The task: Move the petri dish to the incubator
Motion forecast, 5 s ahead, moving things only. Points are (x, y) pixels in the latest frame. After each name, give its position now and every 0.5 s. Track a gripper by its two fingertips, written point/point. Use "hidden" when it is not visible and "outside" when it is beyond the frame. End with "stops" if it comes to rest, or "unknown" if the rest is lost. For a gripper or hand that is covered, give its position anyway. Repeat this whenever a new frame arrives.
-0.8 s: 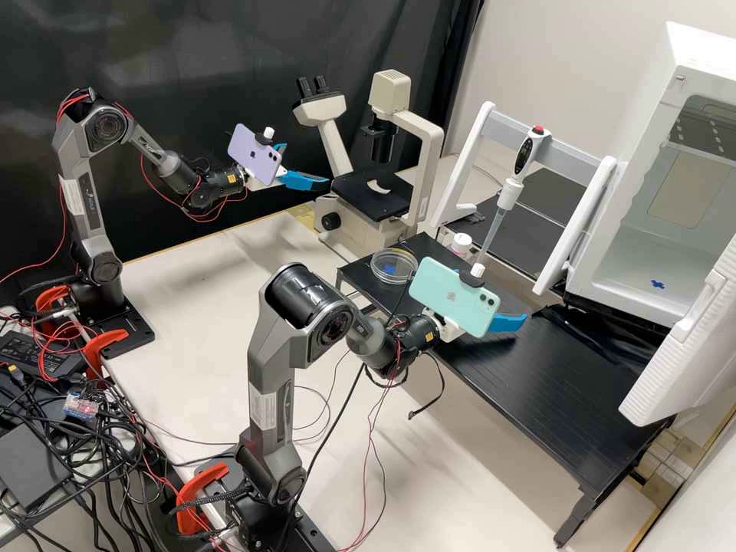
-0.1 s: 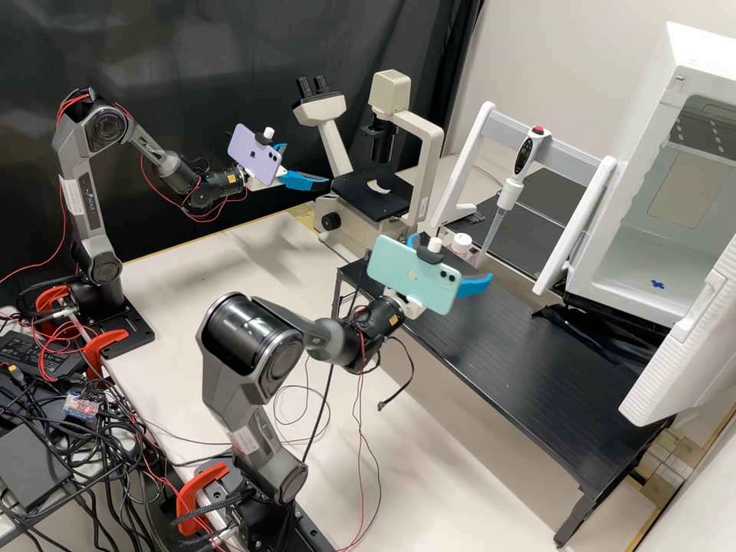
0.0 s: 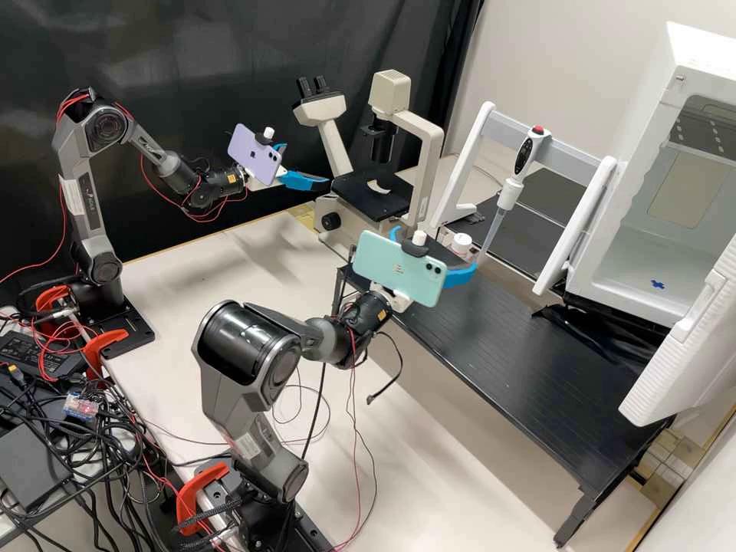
clear petri dish: hidden (393, 266) (393, 266) (393, 266) (393, 266) (397, 267) (429, 286) (516, 314) (592, 323) (642, 309) (668, 299)
robot's right gripper: (470, 272)/(401, 235) (426, 271)/(358, 245) (415, 280)/(375, 264) (416, 284)/(376, 266) (416, 285)/(376, 268) (415, 285)/(375, 269) (446, 298)/(406, 278) (538, 337)/(499, 305) (616, 345)/(577, 309) (656, 322)/(616, 289) (686, 310)/(645, 280)

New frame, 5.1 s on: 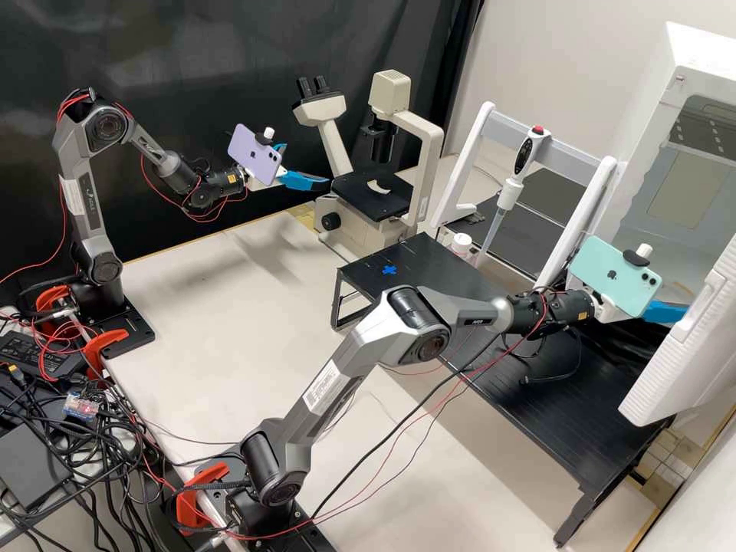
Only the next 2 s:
robot's right gripper: (688, 309)/(647, 279) (694, 309)/(653, 279) (708, 320)/(640, 272) (706, 322)/(638, 276) (674, 333)/(607, 280)

